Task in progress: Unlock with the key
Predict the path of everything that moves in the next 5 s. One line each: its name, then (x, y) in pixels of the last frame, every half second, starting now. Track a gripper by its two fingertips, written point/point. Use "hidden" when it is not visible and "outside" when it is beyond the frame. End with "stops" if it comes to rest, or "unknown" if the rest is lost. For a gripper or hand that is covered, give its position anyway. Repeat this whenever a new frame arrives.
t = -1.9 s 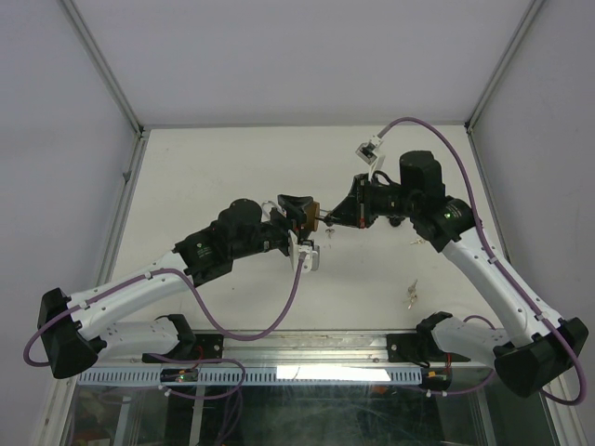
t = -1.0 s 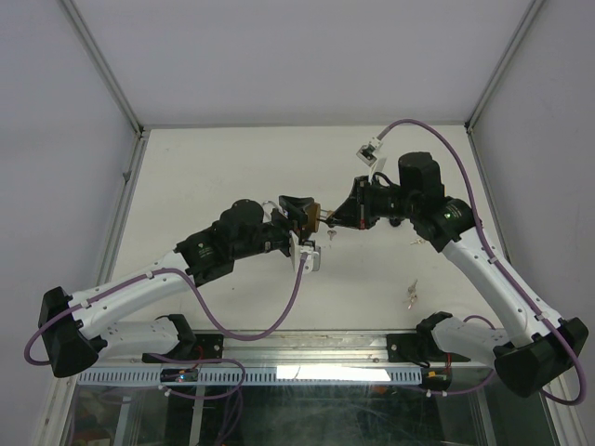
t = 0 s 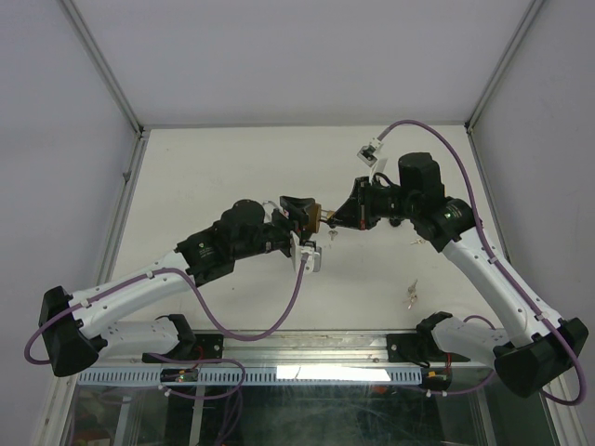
robot's right gripper: (329, 220)/(329, 220) (328, 220)/(328, 220) (329, 220)/(329, 220) (328, 219)/(328, 219) (328, 217)/(328, 217) (322, 210)/(322, 210) (335, 211)/(351, 204) (303, 228)/(319, 219) (309, 225)/(312, 223) (317, 222)/(318, 221) (316, 223)/(318, 222)

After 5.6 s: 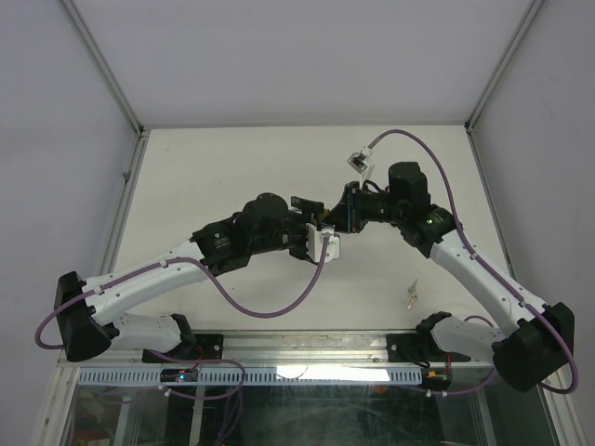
silver keys on ring: hidden hidden hidden hidden hidden hidden (328, 227) (326, 226) (328, 231) hidden (347, 238)
robot's left gripper: (322, 205)/(323, 236) (323, 204)/(322, 240) (322, 213)/(321, 239) (318, 213)/(317, 239) (318, 212)/(317, 238) (320, 210)/(319, 236) (319, 209)/(318, 235) (319, 205)/(317, 225) (321, 212)/(320, 235) (323, 219)/(325, 245) (326, 216)/(328, 244)
robot's right gripper: (316, 224)/(318, 223) (316, 227)/(318, 226) (317, 228)/(318, 227) (327, 224)/(339, 212) (326, 225)/(332, 220) (325, 226)/(327, 224) (326, 226)/(326, 226) (322, 222)/(322, 222) (327, 215)/(342, 217) (316, 241)/(329, 230) (312, 238)/(314, 236)

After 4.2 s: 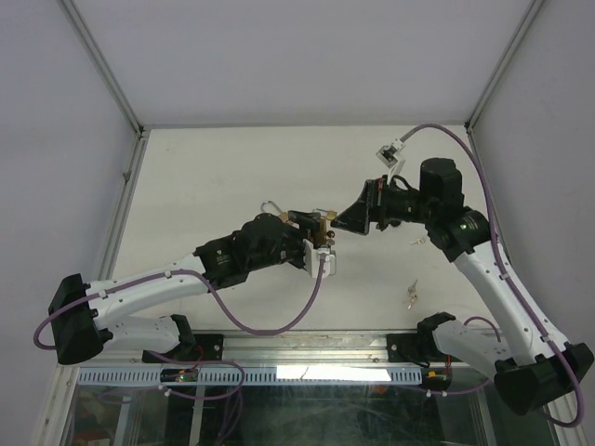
large brass padlock: (315, 229) (318, 226) (324, 223) (334, 224) (335, 219) (333, 220) (332, 224) (330, 227) (274, 210) (218, 193) (217, 199)
silver keys on ring: (330, 234) hidden (347, 238) (359, 235) (361, 231) hidden hidden hidden hidden (234, 190) (223, 185)
robot's left gripper: (320, 218)/(320, 243) (324, 218)/(326, 244) (327, 209)/(331, 250) (306, 200)/(312, 228) (324, 214)/(323, 253) (321, 217)/(322, 222) (324, 238)/(324, 240) (318, 246)/(319, 248) (271, 249)/(272, 250) (216, 198)/(217, 198) (213, 207)/(215, 207)
robot's right gripper: (331, 222)/(346, 215) (307, 243)/(316, 234) (318, 236)/(320, 235) (336, 231)/(337, 229) (335, 227)/(335, 224) (333, 221)/(333, 219) (332, 223)/(333, 221) (331, 227)/(336, 212) (338, 216)/(352, 202) (342, 219)/(357, 203) (341, 222)/(357, 208)

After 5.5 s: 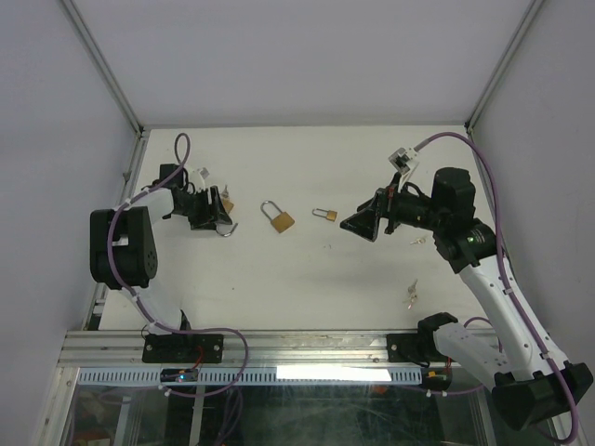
silver keys on ring: (412, 294) (412, 294) (412, 294) (412, 294) (411, 295) (403, 302) (381, 298) (361, 290) (341, 282) (339, 282) (335, 278)
robot's left gripper: (217, 227)/(232, 222) (184, 237)/(210, 224) (212, 212)/(240, 212) (245, 210)/(266, 225) (258, 214)/(277, 230) (260, 209)/(278, 227) (259, 208)/(278, 227) (258, 205)/(277, 225) stops
robot's right gripper: (342, 222)/(357, 208) (360, 207)/(389, 206) (394, 228)/(429, 238) (411, 271)/(425, 278) (407, 287)/(420, 294) (395, 288)/(404, 294) (357, 287)/(367, 293) (321, 276)/(339, 279) (336, 275)/(347, 271) (331, 280)/(337, 273) (329, 285)/(333, 281)

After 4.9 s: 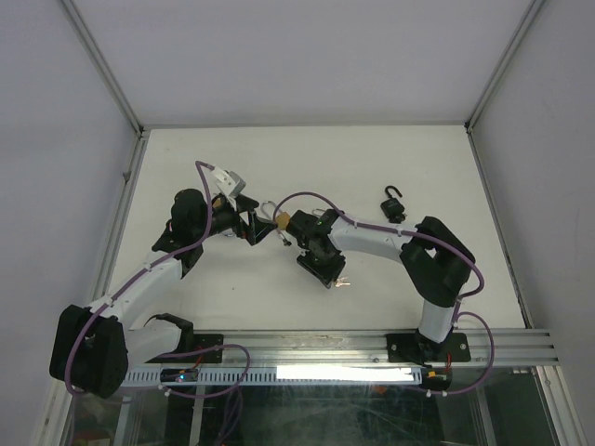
silver keys on ring: (339, 282) (323, 268) (301, 252) (280, 239) (277, 237) (278, 238) (278, 238) (282, 238) (291, 237) (289, 238) (286, 239)
robot's left gripper: (259, 203)/(277, 223) (259, 203)/(278, 223) (272, 208)/(280, 237) (275, 226)/(273, 248) (280, 232)/(277, 248) (280, 236)/(276, 252) (281, 243)/(280, 245) (280, 241)/(280, 242) (284, 238)/(284, 238) (287, 241)/(287, 242) (287, 235)/(287, 237)
robot's right gripper: (328, 286)/(333, 279) (334, 282)/(334, 282) (298, 240)/(298, 240) (278, 229)/(278, 229) (277, 228)/(277, 228) (279, 230)/(279, 230) (278, 230)/(278, 230) (283, 228)/(283, 228) (296, 234)/(296, 234) (289, 234)/(289, 234) (289, 232)/(289, 232)

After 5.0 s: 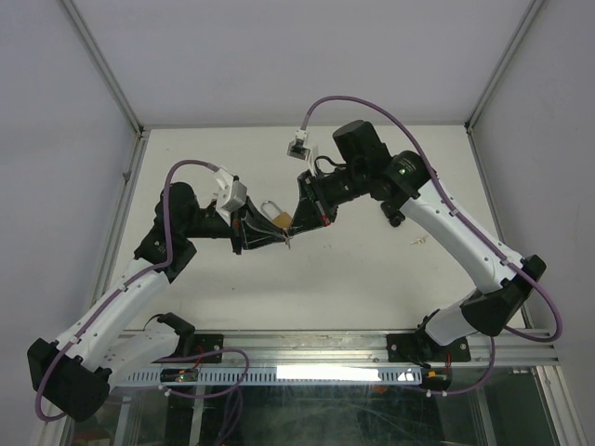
robot's right gripper: (289, 232)/(289, 232) (288, 231)/(288, 231) (287, 231)/(287, 231) (287, 232)/(287, 232) (287, 231)/(287, 231) (291, 228)/(291, 228) (296, 229)/(296, 229) (302, 245)/(310, 237) (292, 229)/(301, 224) (283, 226)/(289, 222) (283, 232)/(288, 229)

